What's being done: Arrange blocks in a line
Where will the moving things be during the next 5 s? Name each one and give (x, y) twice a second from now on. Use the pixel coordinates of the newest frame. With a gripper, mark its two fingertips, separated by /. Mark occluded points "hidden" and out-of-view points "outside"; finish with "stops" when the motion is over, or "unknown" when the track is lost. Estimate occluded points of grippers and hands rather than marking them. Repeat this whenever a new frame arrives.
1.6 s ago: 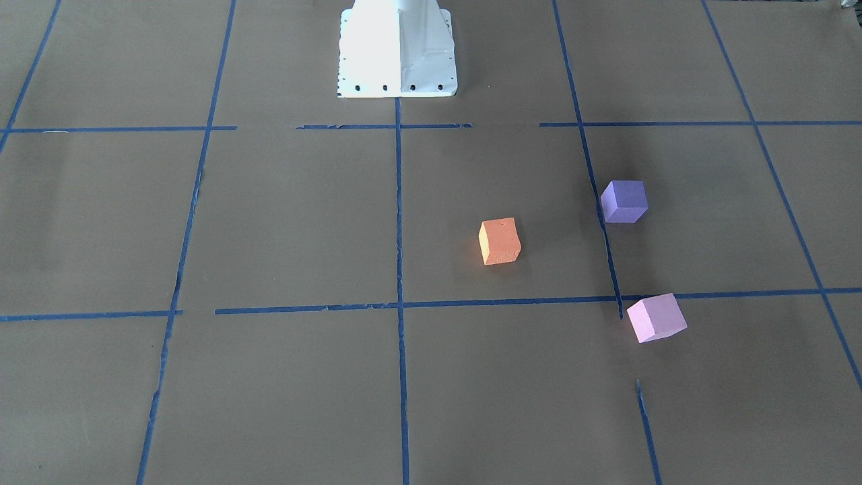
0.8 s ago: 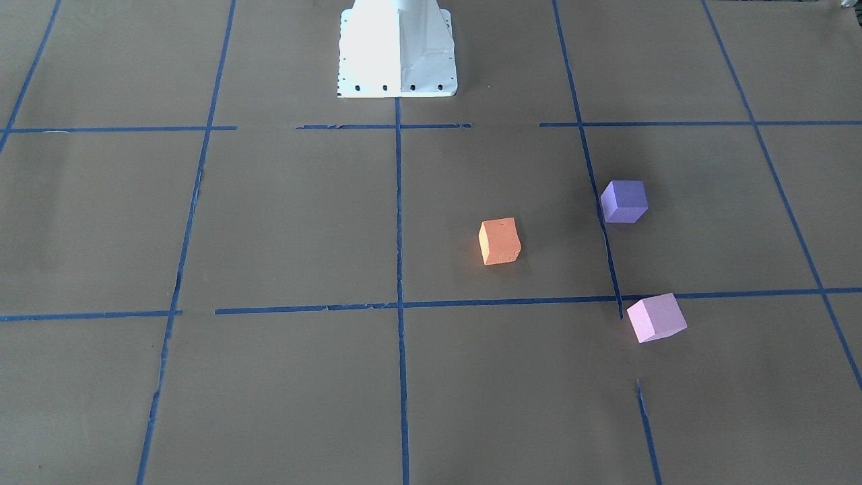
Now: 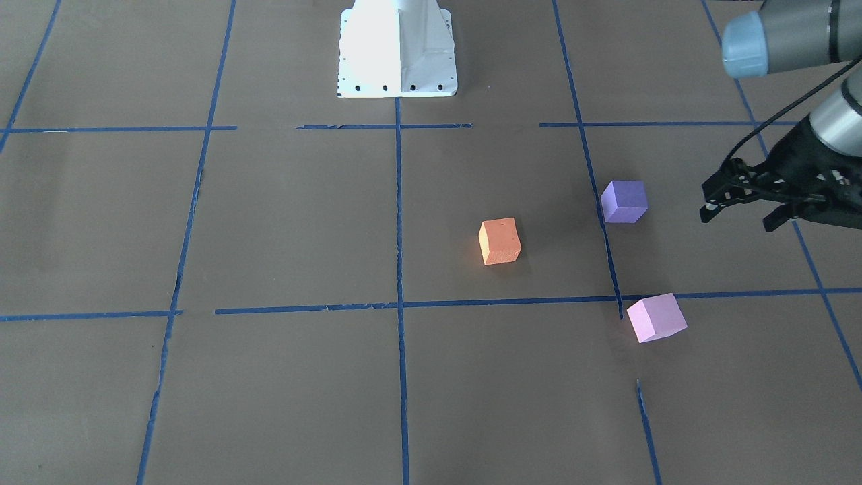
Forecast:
orange block: (500, 241) (500, 241) (500, 241) (500, 241) (500, 241) (500, 241) (500, 241) (507, 240) (515, 239) (546, 241) (590, 244)
robot's left gripper: (766, 227)/(706, 218) (658, 226)/(602, 220) (591, 219)/(539, 219) (545, 214)/(498, 220) (525, 225)/(480, 233) (520, 233)/(476, 241) (517, 238)/(473, 245) (513, 239)/(472, 245) (512, 242)/(487, 245) (577, 231)/(549, 233) (638, 232)/(609, 234)

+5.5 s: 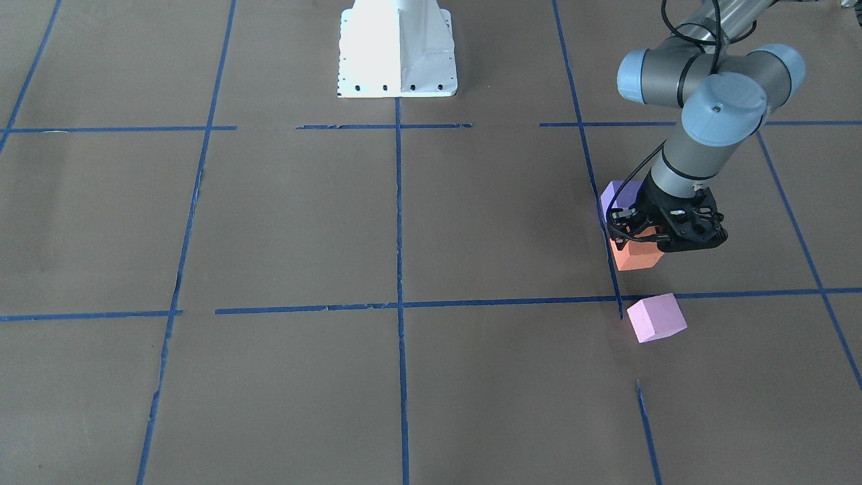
robot's left gripper: (645, 245)/(618, 248) (647, 255)/(621, 257) (647, 257)/(621, 259) (650, 255)/(624, 256) (649, 249)/(618, 250) (660, 248)/(614, 250) (703, 257)/(653, 257) (810, 267)/(748, 258) outside/(856, 230) outside outside

